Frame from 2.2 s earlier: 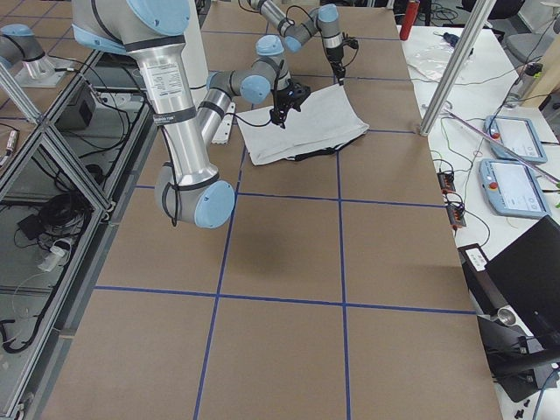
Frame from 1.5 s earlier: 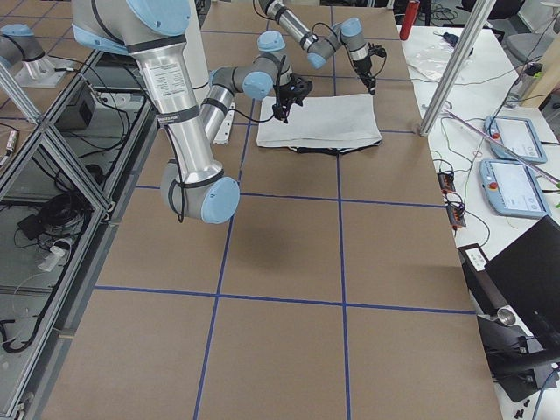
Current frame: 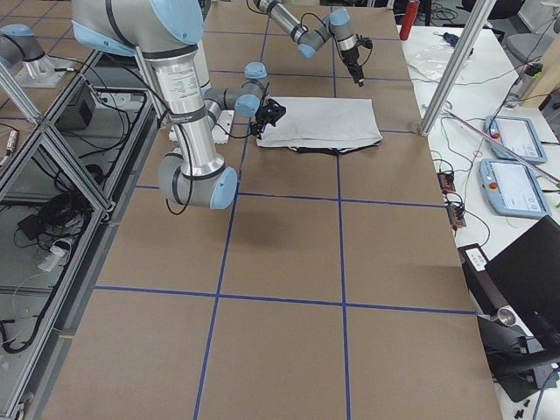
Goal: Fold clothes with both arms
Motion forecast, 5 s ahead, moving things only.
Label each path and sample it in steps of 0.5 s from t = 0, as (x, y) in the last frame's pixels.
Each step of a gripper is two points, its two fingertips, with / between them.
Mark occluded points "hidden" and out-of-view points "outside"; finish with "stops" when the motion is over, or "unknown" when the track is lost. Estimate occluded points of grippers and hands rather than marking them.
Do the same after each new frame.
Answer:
robot's left gripper: (357, 84)/(361, 87) (357, 83)/(361, 87) (357, 83)/(362, 86) (357, 83)/(362, 86) (357, 81)/(361, 84) (343, 77)/(348, 78) (305, 77)/(311, 77) (272, 91)/(279, 92) (262, 96)/(269, 99) (260, 98)/(266, 101) (261, 99)/(265, 101)
robot's right gripper: (273, 127)/(260, 139) (272, 130)/(259, 142) (270, 133)/(259, 142) (267, 136)/(261, 141) (268, 135)/(267, 136) (268, 129)/(267, 130) (264, 127)/(263, 128) stops

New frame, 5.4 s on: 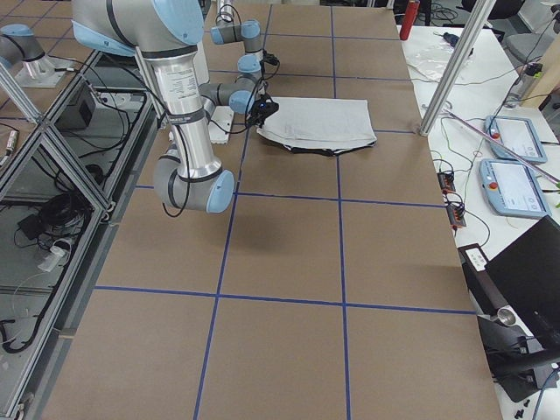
robot's left gripper: (262, 100)/(262, 100) (257, 92)/(257, 92) (258, 80)/(258, 80) (288, 77)/(288, 77) (311, 82)/(311, 82) (326, 90)/(326, 90) (332, 91)/(333, 91) (337, 88)/(342, 91) (349, 68)/(353, 73) (344, 49)/(344, 54) (337, 17)/(332, 24)
robot's right gripper: (263, 126)/(262, 127) (252, 125)/(251, 125) (254, 116)/(253, 117) (288, 109)/(287, 109) (310, 115)/(309, 115) (323, 119)/(321, 120) (332, 121)/(330, 122) (348, 125)/(340, 133) (372, 142)/(361, 158) (383, 178)/(376, 199) (371, 222)/(370, 247)

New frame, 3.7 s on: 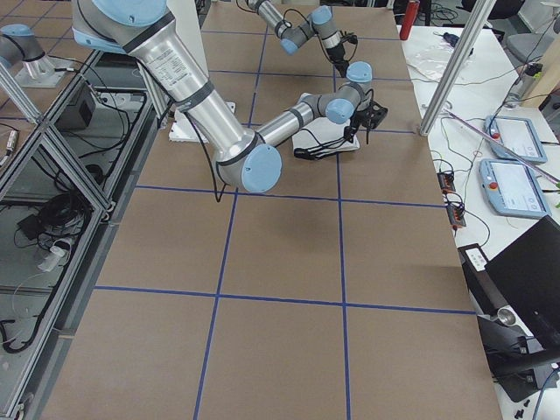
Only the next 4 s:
robot's left gripper: (344, 78)/(350, 83) (348, 58)/(350, 64) (340, 36)/(338, 41) (338, 3)/(331, 11) outside/(329, 1) outside stops
robot's right gripper: (363, 128)/(351, 142) (378, 159)/(369, 177) (382, 197)/(377, 220) (362, 236)/(364, 264) (346, 242)/(351, 272) (337, 246)/(339, 275) (333, 250)/(335, 279) (332, 248)/(334, 278) (335, 244)/(337, 273)

